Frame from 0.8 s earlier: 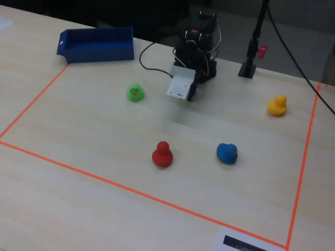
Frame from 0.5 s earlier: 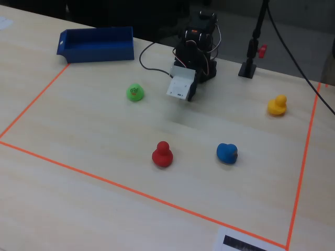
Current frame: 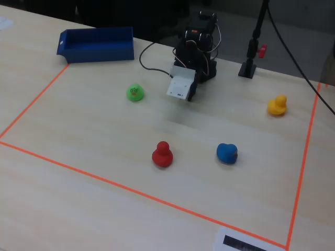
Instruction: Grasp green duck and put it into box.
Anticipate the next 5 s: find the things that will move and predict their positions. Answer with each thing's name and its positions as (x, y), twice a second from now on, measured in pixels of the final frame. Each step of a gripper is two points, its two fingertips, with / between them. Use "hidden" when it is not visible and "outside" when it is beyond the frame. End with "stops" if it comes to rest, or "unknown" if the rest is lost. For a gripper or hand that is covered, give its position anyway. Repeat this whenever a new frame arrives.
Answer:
green duck: (135, 93) (135, 93) (135, 93) (135, 93) (135, 93) (135, 93) (135, 93) (135, 93) (132, 92) (119, 83) (105, 58)
black robot gripper: (186, 99)/(189, 101) (186, 99)/(189, 101) (186, 99)/(189, 101) (184, 99)/(188, 101) (152, 86)/(164, 93) (111, 69)/(135, 83) (117, 75)/(138, 89) (122, 82)/(141, 96) (125, 86)/(140, 100) (116, 79)/(122, 90) (103, 56)/(106, 66)

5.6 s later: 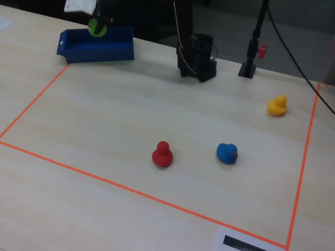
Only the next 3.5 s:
green duck: (97, 28) (101, 42) (103, 46) stops
black robot gripper: (95, 25)/(96, 35) (97, 36)/(100, 47) (91, 35)/(93, 45) (129, 68)/(133, 72) (170, 96)/(174, 97) (180, 99)/(185, 99) stops

